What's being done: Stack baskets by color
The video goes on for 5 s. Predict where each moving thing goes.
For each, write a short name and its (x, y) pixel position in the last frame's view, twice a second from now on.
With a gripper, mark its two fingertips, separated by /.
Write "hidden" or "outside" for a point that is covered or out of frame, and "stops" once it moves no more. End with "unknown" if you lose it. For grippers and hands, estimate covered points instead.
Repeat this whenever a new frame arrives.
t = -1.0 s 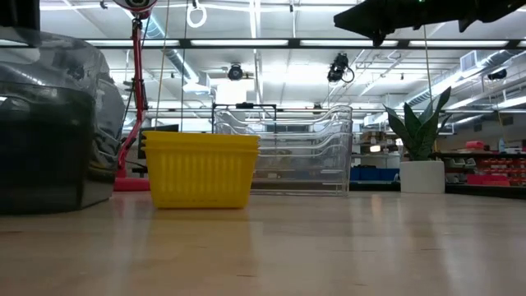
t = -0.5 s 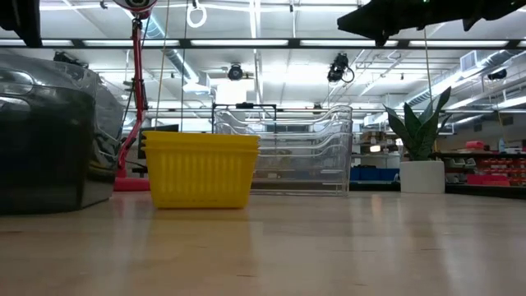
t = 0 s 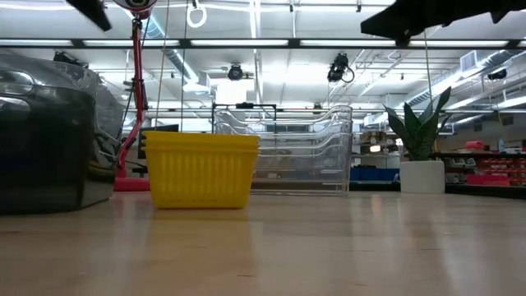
clear plastic bin with handle slot: (49, 125) (49, 125) (58, 126) (69, 128) (81, 128) stops
stack of dark translucent bins: (48, 148) (48, 148) (57, 148) (67, 149) (79, 150) stops
robot's left gripper: (104, 29)/(98, 21) (73, 61)/(73, 58) (99, 140)/(100, 139) (145, 157)/(145, 156) (165, 105)/(164, 104) (172, 76)/(172, 76) (154, 49)/(154, 48) (136, 47)/(136, 46) (105, 26)/(104, 26) (88, 31)/(85, 28) (88, 33)/(85, 30)
robot's right gripper: (361, 24)/(360, 27) (380, 42)/(379, 44) (385, 35)/(383, 38) (385, 34)/(383, 37) (395, 25)/(393, 28) (396, 37)/(394, 41) (395, 45)/(393, 49) stops

